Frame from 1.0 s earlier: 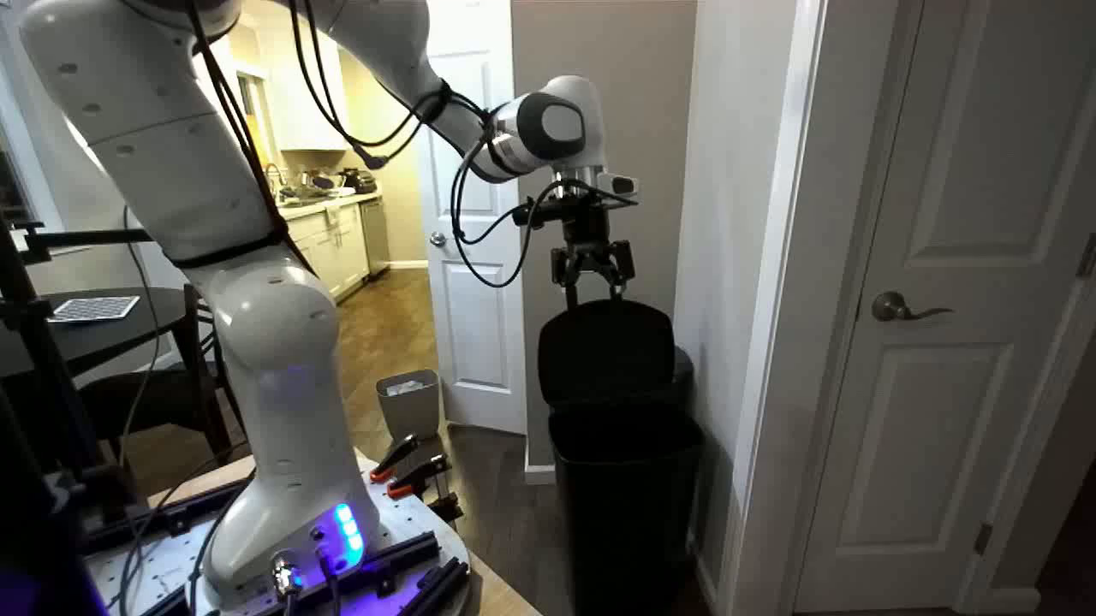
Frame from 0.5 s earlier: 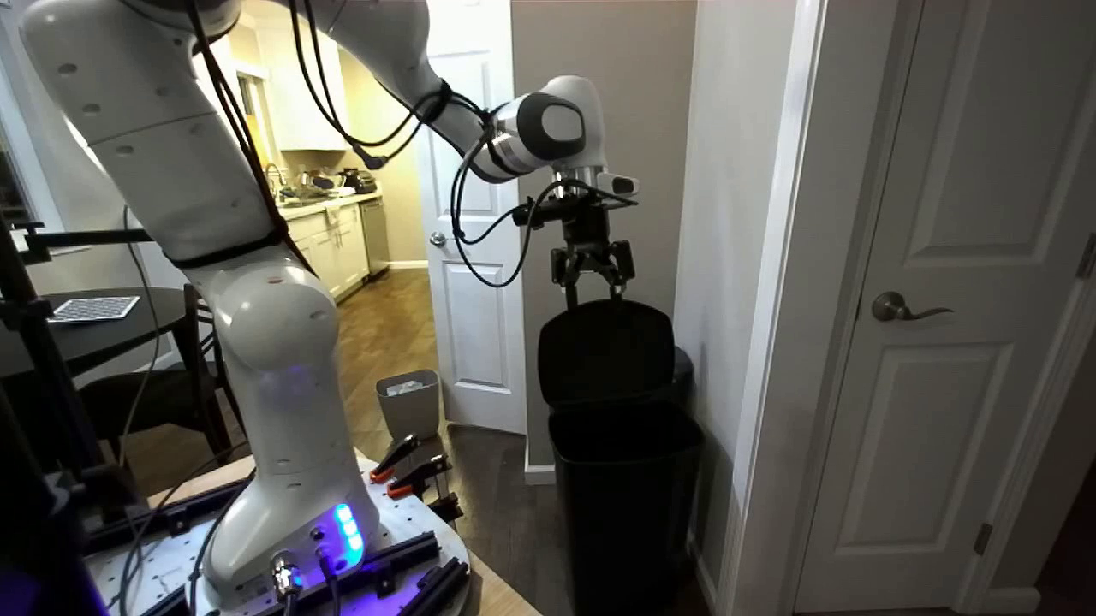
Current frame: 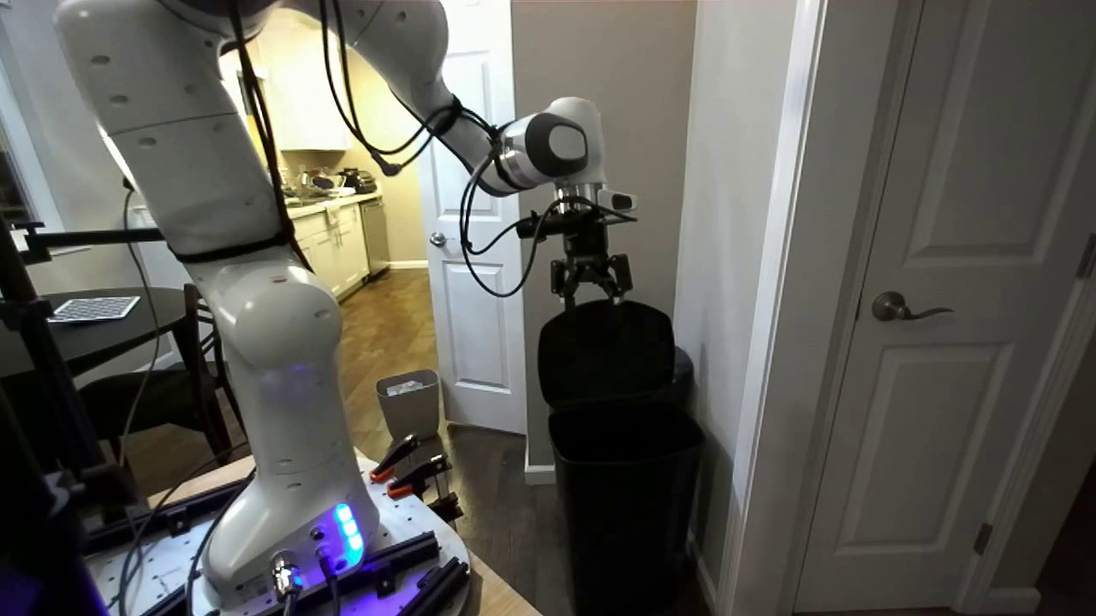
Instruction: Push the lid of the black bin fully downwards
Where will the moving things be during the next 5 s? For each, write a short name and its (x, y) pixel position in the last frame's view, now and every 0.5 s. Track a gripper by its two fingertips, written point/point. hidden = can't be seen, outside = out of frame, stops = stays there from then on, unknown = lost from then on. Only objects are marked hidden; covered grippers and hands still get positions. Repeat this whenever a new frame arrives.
gripper: (614, 320)/(574, 320) (622, 342)/(589, 334) (615, 337)/(592, 324) (616, 338)/(592, 325) (615, 338)/(592, 325) (596, 325)/(573, 315) (580, 315)/(557, 306) (586, 312)/(562, 305) (593, 316)/(571, 310) (611, 310)/(589, 310) (616, 306)/(596, 311)

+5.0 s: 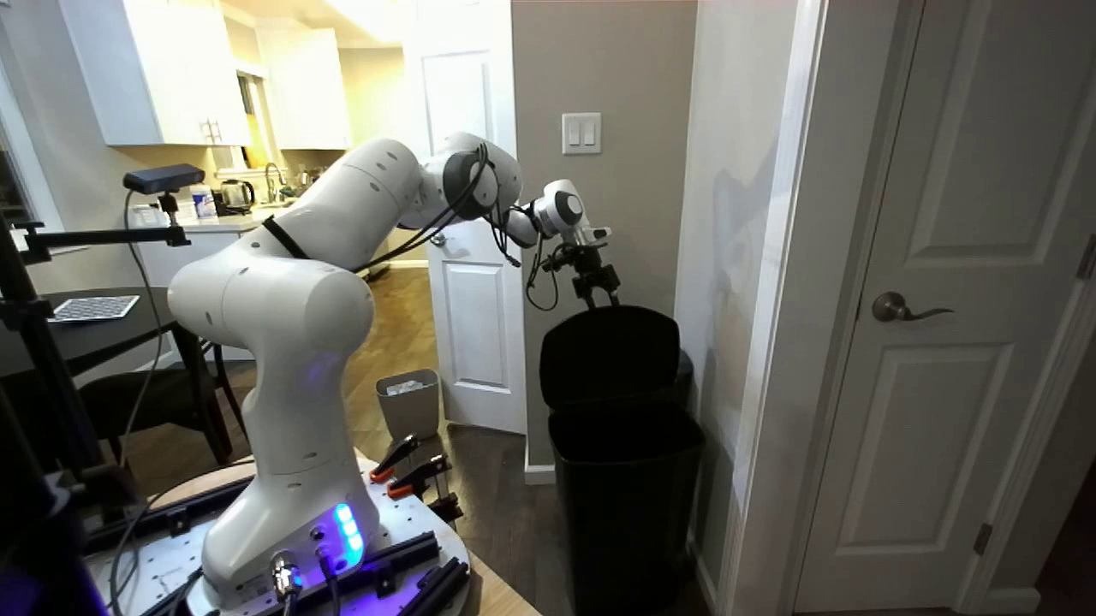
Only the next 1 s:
black bin lid: (610, 356) (620, 380) (625, 431)
gripper: (616, 306)/(596, 311) (600, 316)/(580, 329) (585, 318)/(560, 333)

